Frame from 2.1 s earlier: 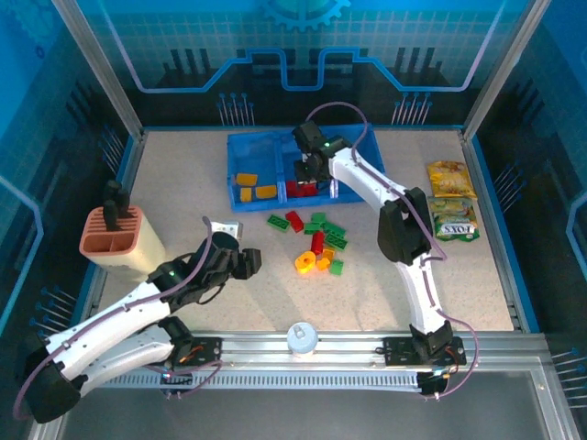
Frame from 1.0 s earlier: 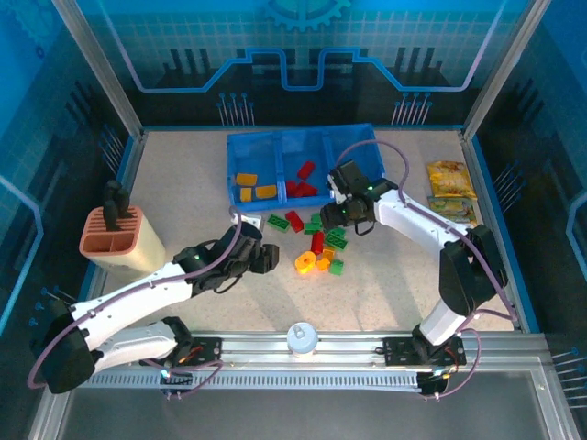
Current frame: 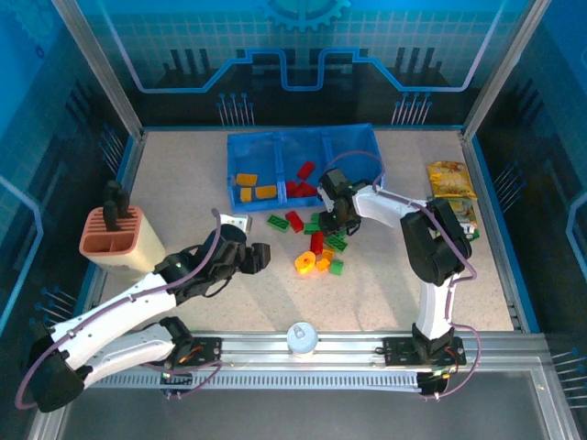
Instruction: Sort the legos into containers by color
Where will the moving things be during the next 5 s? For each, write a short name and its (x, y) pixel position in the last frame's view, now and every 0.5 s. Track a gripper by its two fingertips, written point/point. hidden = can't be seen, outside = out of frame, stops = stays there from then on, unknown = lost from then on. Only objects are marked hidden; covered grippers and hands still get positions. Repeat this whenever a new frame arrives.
long green lego brick: (336, 231) (349, 209) (350, 195) (343, 187) hidden (341, 187) (341, 187) hidden hidden hidden (341, 187)
long green lego brick: (278, 223) (278, 223) (278, 223) (278, 223) (278, 223) hidden (278, 223) (281, 216) (286, 209) (290, 201) (347, 182)
robot's left gripper: (246, 247)/(265, 249) (244, 250)/(263, 252) (243, 251)/(263, 253) (240, 253)/(260, 255) (227, 260)/(246, 255) (227, 263)/(245, 257) (225, 265)/(243, 259) (225, 267)/(242, 260) (225, 267)/(242, 260) (225, 267)/(242, 261) (231, 267)/(248, 261)
robot's right gripper: (327, 231)/(339, 227) (337, 216)/(344, 213) (349, 170)/(357, 169) (343, 173)/(360, 171) (297, 201)/(316, 189) (273, 233)/(288, 217) (267, 233)/(281, 216) (269, 234)/(282, 217) (272, 239)/(278, 231) (293, 209)/(300, 203) (345, 181)/(353, 179)

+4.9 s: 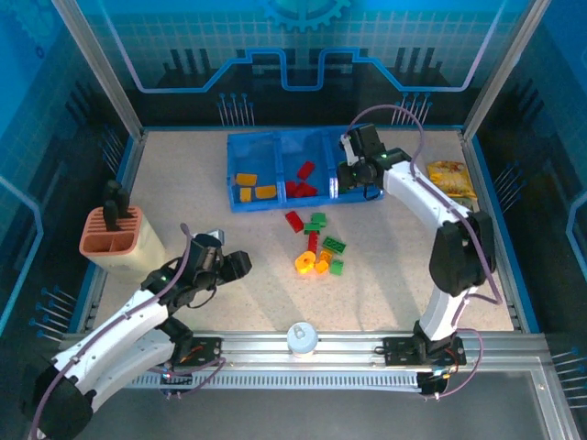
long green lego brick: (347, 182) hidden hidden hidden (359, 179) stops
square green lego brick: (318, 219) (318, 219) (318, 219) hidden hidden hidden hidden hidden hidden hidden (351, 185)
robot's left gripper: (230, 267)/(247, 261) (236, 267)/(253, 263) (243, 262)/(261, 259) (251, 261)/(268, 258) (246, 259)/(263, 256) (242, 262)/(260, 260) (241, 263)/(259, 261) (242, 265)/(260, 263) (240, 265)/(258, 263) (239, 267)/(258, 265) (245, 266)/(263, 264)
robot's right gripper: (343, 178)/(352, 176) (346, 183)/(355, 181) (345, 187)/(363, 185) (326, 219)/(348, 214) (312, 221)/(334, 218) (309, 221)/(329, 218) (317, 225)/(328, 223) (345, 198)/(358, 198) (351, 177)/(364, 177) (347, 187)/(370, 187) (317, 228)/(340, 225)

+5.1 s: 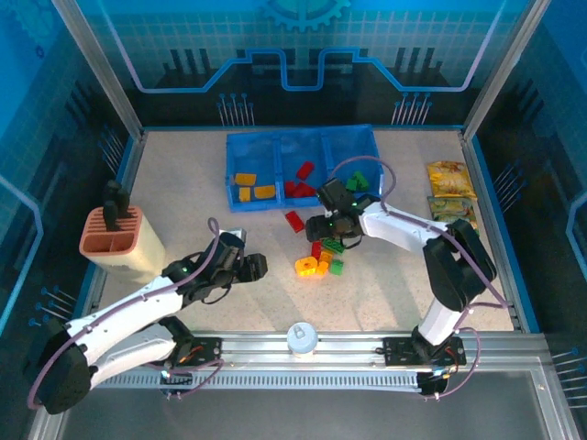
small green lego brick: hidden hidden hidden hidden hidden (349, 174) (342, 167) (340, 165) (340, 165) (340, 165) hidden
red lego brick: (316, 247) (316, 247) (316, 247) (316, 247) (316, 247) (316, 247) (316, 247) (316, 247) hidden (315, 238) (314, 208)
robot's right gripper: (314, 234)/(338, 231) (307, 234)/(332, 232) (308, 234)/(323, 232) (310, 226)/(324, 224) (355, 184)/(369, 185) (345, 167)/(368, 169) (327, 202)/(349, 199) (311, 251)/(328, 247) (306, 249)/(320, 246) (304, 244)/(311, 242) (307, 177)/(314, 176)

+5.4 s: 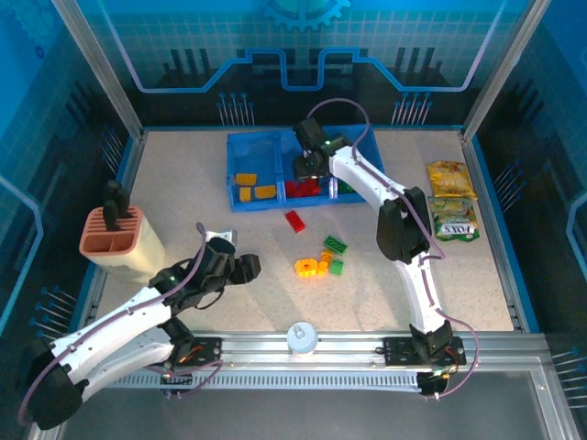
red lego brick: (294, 221) (294, 221) hidden hidden hidden hidden hidden hidden hidden (302, 175) (302, 175)
robot's left gripper: (237, 264)/(256, 262) (251, 255)/(272, 254) (285, 225)/(305, 224) (281, 227)/(301, 226) (285, 223)/(303, 223) (287, 225)/(297, 224) (290, 236)/(300, 237) (300, 196)/(310, 197) (295, 192)/(314, 193) (290, 237)/(310, 243) (292, 260)/(311, 270)
robot's right gripper: (301, 174)/(319, 171) (302, 170)/(327, 165) (337, 213)/(363, 211) (353, 231)/(379, 232) (354, 234)/(379, 236) (354, 235)/(378, 237) (355, 239)/(380, 241) (358, 240)/(383, 243) (362, 245)/(386, 248) (360, 247)/(385, 250) (356, 248)/(382, 251)

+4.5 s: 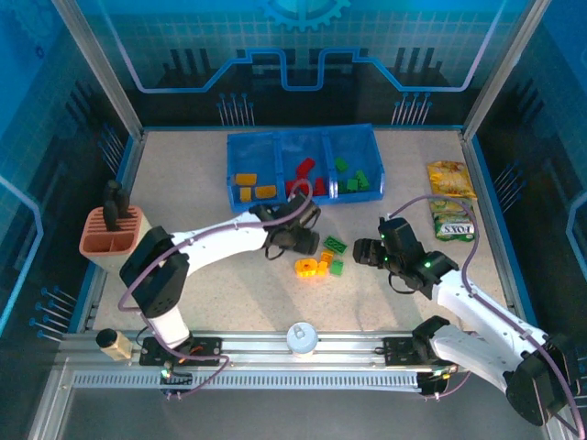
rounded yellow lego piece with a hole: (306, 267) hidden hidden hidden hidden hidden (254, 193) stops
robot's left gripper: (290, 239)/(310, 244) (292, 260)/(311, 270) (297, 263)/(315, 275) (293, 263)/(306, 271) (255, 223)/(270, 223) (250, 188)/(264, 185) (248, 181)/(268, 177) (234, 186)/(254, 181) (221, 214)/(241, 209) (217, 229)/(237, 224) (217, 233)/(236, 227)
robot's right gripper: (360, 247)/(385, 250) (356, 248)/(382, 251) (358, 251)/(383, 254) (358, 253)/(384, 257) (357, 255)/(382, 259) (351, 259)/(375, 262) (344, 261)/(369, 262) (323, 263)/(345, 260) (312, 269)/(328, 266) (314, 268)/(329, 265) (316, 269)/(334, 265)

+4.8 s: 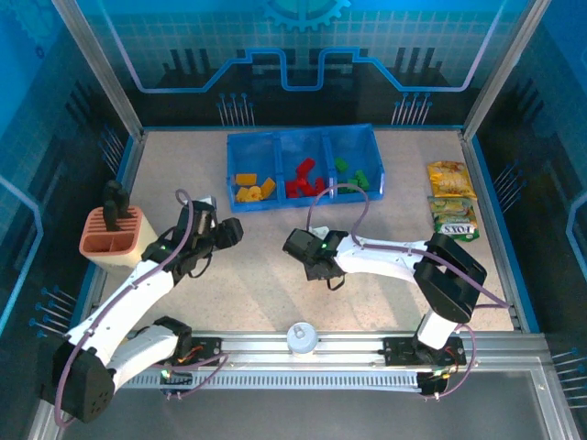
robot's left gripper: (217, 232)/(236, 227) (216, 233)/(236, 227) (215, 235)/(235, 229) (211, 238)/(230, 233) (212, 248)/(230, 243) (229, 254)/(249, 252) (284, 246)/(303, 249) (313, 248)/(332, 253) (316, 251)/(332, 256) (316, 251)/(331, 256) (320, 249)/(329, 252)
robot's right gripper: (317, 268)/(334, 265) (314, 271)/(330, 267) (314, 269)/(321, 267) (270, 222)/(276, 220) (254, 190)/(264, 187) (263, 191)/(286, 183) (318, 223)/(342, 220) (368, 230)/(392, 234) (374, 238)/(398, 244) (374, 242)/(397, 247) (374, 243)/(397, 250)

